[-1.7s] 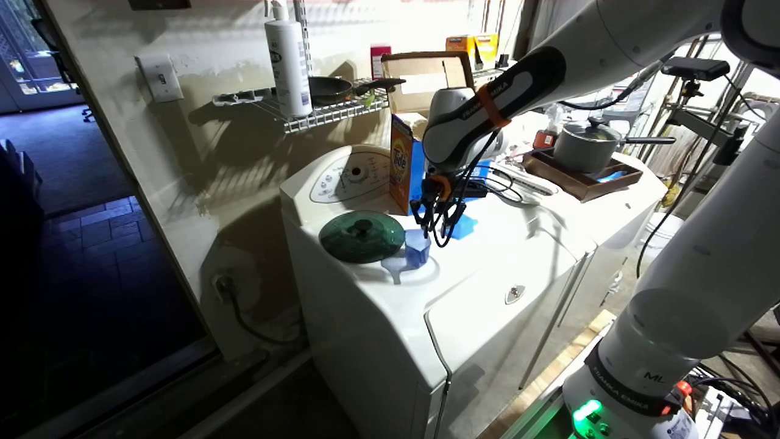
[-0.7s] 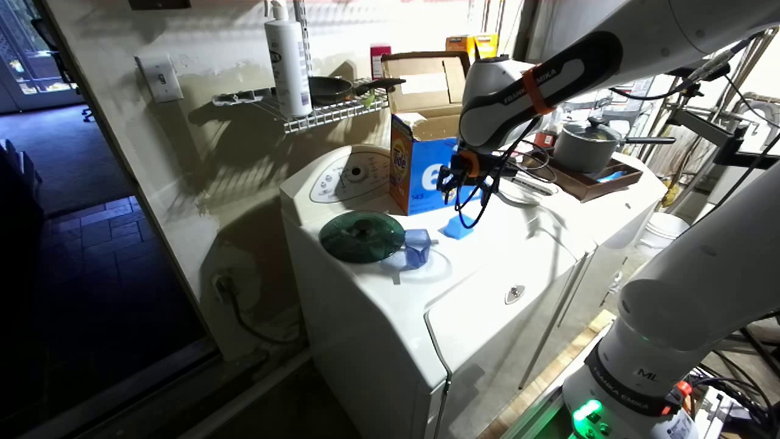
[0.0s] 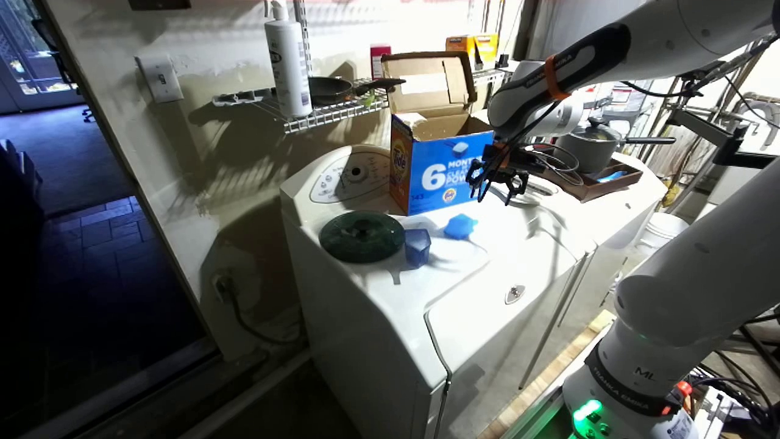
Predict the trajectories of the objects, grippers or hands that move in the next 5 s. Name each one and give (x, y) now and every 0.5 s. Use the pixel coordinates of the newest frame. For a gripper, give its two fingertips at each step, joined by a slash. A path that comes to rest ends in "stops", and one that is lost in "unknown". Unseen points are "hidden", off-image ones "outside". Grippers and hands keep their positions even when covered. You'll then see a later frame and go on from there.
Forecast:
light blue plastic scoop: (459, 227) (459, 227) (459, 227) (458, 227) (456, 227) (453, 228) (446, 228) (439, 228) (436, 229) (440, 230) (445, 227)
gripper: (504, 204)/(473, 197) (498, 212)/(469, 201) (489, 219)/(461, 208) (482, 222)/(454, 212) (471, 225)/(454, 219) (468, 225)/(452, 219) (460, 224)/(444, 219) (450, 222)/(435, 217) (445, 224)/(431, 219) (449, 225)/(436, 221) (452, 221)/(440, 216)

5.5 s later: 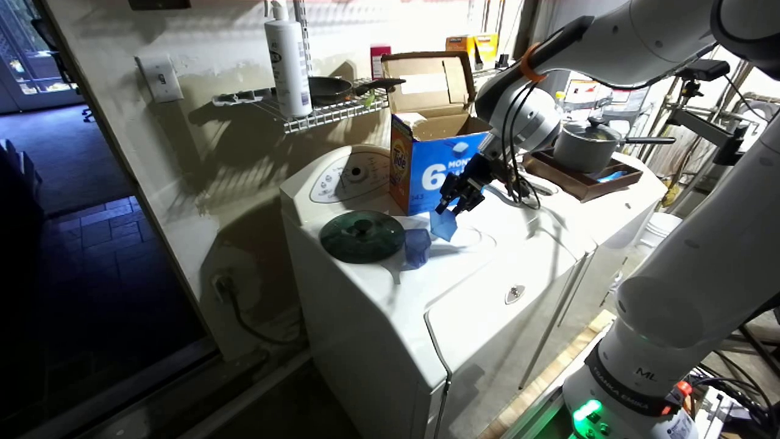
light blue plastic scoop: (442, 224) (440, 224) (436, 227) (433, 231) stops
gripper: (450, 220)/(439, 214) (447, 220)/(436, 214) (443, 222)/(433, 215) (443, 223)/(428, 213) (445, 225)/(426, 213) (447, 224)/(423, 216) (456, 223)/(428, 221) (455, 223)/(427, 223) (456, 226)/(428, 226) stops

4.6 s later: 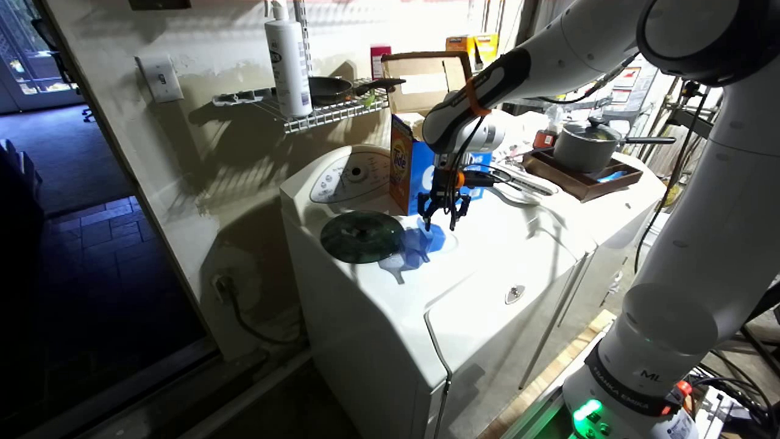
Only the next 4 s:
gripper: (451, 229)/(428, 230) (449, 230)/(430, 230) (446, 230)/(432, 230) (445, 229)/(435, 229) (445, 228)/(436, 228) (450, 228)/(439, 228) (462, 217)/(436, 218) (459, 201)/(429, 206) (453, 190)/(422, 199)

